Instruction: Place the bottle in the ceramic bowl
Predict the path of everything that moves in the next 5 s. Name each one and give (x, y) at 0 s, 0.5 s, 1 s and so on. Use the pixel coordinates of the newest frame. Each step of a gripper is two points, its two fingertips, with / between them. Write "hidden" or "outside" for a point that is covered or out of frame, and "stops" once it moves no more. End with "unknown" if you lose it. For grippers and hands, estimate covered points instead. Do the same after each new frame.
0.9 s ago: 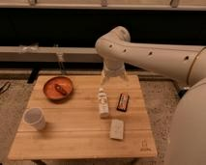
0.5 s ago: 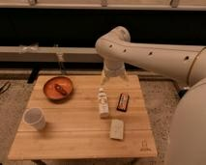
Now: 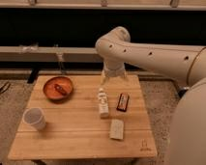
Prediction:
small white bottle: (103, 104) (103, 104) (103, 104) (103, 104) (103, 104) (103, 104) (103, 104) (104, 103) (104, 103) (104, 101) (94, 91)
robot's right gripper: (102, 85)/(126, 80) (102, 85)/(126, 80) (102, 85)/(126, 80) (102, 85)/(126, 80) (102, 85)/(125, 81) (96, 95)/(118, 91) (92, 101)/(112, 98) (92, 103)/(110, 100) (94, 104)/(111, 101) (99, 102)/(106, 101) (92, 93)/(94, 92)

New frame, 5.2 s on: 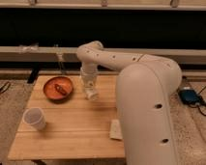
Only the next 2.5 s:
small white bottle: (89, 87) (73, 83) (65, 82) (61, 80) (60, 80) (60, 83)
robot's right gripper: (87, 88)/(88, 88) (71, 83)/(72, 82) (63, 83)/(64, 82) (56, 82)/(63, 78) (51, 84)/(66, 75) (51, 84)/(66, 75)

